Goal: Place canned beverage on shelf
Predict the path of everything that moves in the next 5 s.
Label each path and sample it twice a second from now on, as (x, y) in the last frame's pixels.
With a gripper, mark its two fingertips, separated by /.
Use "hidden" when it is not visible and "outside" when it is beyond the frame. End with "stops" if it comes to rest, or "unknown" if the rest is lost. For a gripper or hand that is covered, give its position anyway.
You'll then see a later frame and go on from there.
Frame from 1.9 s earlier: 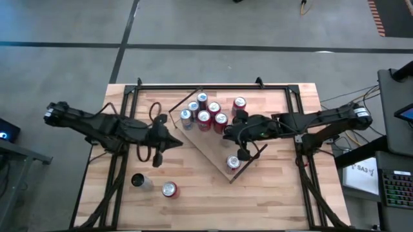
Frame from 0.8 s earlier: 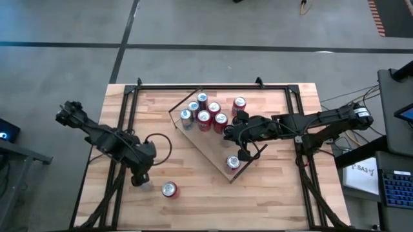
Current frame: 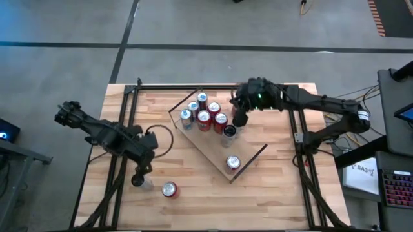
robot's left gripper: (149, 155)/(149, 155) (163, 124)/(163, 124) (172, 101)/(172, 101) (176, 95)/(176, 95) (179, 92)/(179, 92) stops
robot's right gripper: (230, 102)/(230, 102) (230, 87)/(230, 87) (233, 84)/(233, 84) (235, 95)/(235, 95) (234, 96)/(234, 96) (238, 93)/(238, 93) (240, 96)/(240, 96) (238, 100)/(242, 94) (242, 107)/(246, 96) (244, 112)/(248, 101) (240, 112)/(243, 101)

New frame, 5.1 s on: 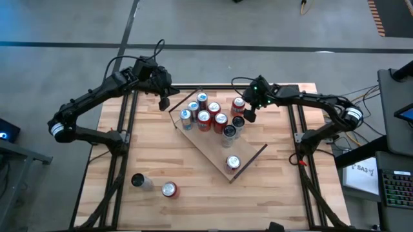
red soda can: (238, 107) (237, 106) (237, 104) (240, 98) (241, 87) (241, 80) (236, 85) (226, 100) (216, 112) (208, 122) (204, 130)
robot's left gripper: (179, 92)/(179, 92) (179, 92)/(179, 92) (179, 92)/(179, 92) (179, 92)/(179, 92) (180, 91)/(180, 91) (180, 91)/(180, 91) (178, 99)/(178, 99) (171, 98)/(171, 98) (166, 95)/(166, 95) stops
robot's right gripper: (239, 112)/(243, 101) (235, 109)/(239, 99) (235, 107)/(239, 99) (237, 102)/(241, 94) (239, 90)/(244, 82) (240, 83)/(245, 74) (235, 88)/(239, 77) (228, 104)/(230, 91) (217, 118)/(218, 104) (208, 126)/(208, 113) (202, 135)/(203, 123)

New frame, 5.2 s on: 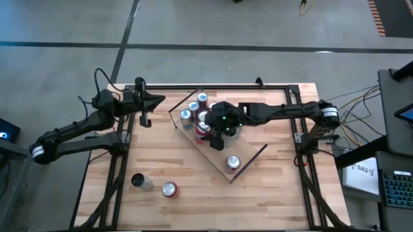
red soda can: (203, 132) (203, 139) (201, 145) (199, 147) (199, 145) (195, 142) (195, 140) (198, 140) stops
robot's left gripper: (165, 97)/(165, 97) (166, 104)/(166, 104) (165, 113)/(165, 113) stops
robot's right gripper: (201, 138)/(202, 126) (201, 147)/(202, 135) (200, 152)/(202, 139) (199, 152)/(201, 140) (199, 150)/(201, 138) (195, 147)/(198, 135) (191, 145)/(194, 133) (198, 147)/(201, 135) (198, 144)/(202, 132) stops

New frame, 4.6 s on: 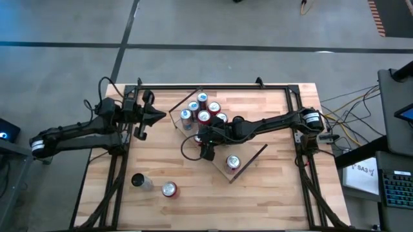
robot's right gripper: (199, 144)/(203, 132) (199, 144)/(203, 131) (199, 144)/(203, 131) (199, 144)/(203, 130) (199, 142)/(203, 127) (198, 137)/(203, 123) (207, 145)/(208, 140) (209, 145)/(209, 145) (206, 145)/(206, 145) (203, 141)/(203, 141) (200, 139)/(200, 139)

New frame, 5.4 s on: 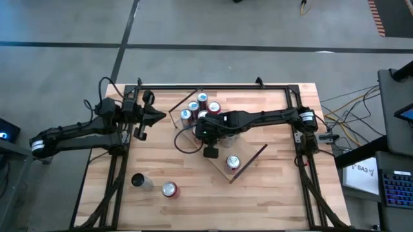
robot's right gripper: (203, 139)/(203, 139) (198, 135)/(198, 135) (199, 130)/(199, 130) (202, 114)/(202, 114) (204, 109)/(204, 109) (216, 112)/(216, 112) (218, 118)/(218, 118) (204, 121)/(204, 121) (202, 123)/(202, 123) (188, 119)/(188, 119) (182, 116)/(182, 116)

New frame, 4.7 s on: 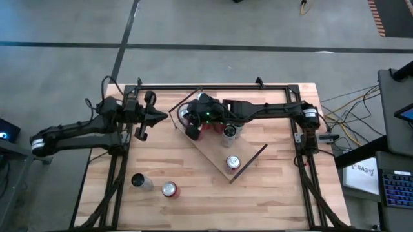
robot's left gripper: (168, 115)/(168, 115) (162, 116)/(162, 116) (162, 116)/(162, 116) (162, 116)/(162, 116) (162, 116)/(162, 116) (163, 116)/(163, 116) (167, 125)/(167, 125) (172, 132)/(172, 132) (172, 140)/(172, 140) (141, 157)/(141, 157) (135, 168)/(136, 171)
robot's right gripper: (184, 116)/(184, 116) (183, 115)/(183, 115) (183, 113)/(183, 113) (182, 115)/(182, 115) (182, 115)/(182, 115) (186, 116)/(186, 116) (199, 135)/(199, 135) (209, 144)/(209, 144) (215, 147)/(215, 147) stops

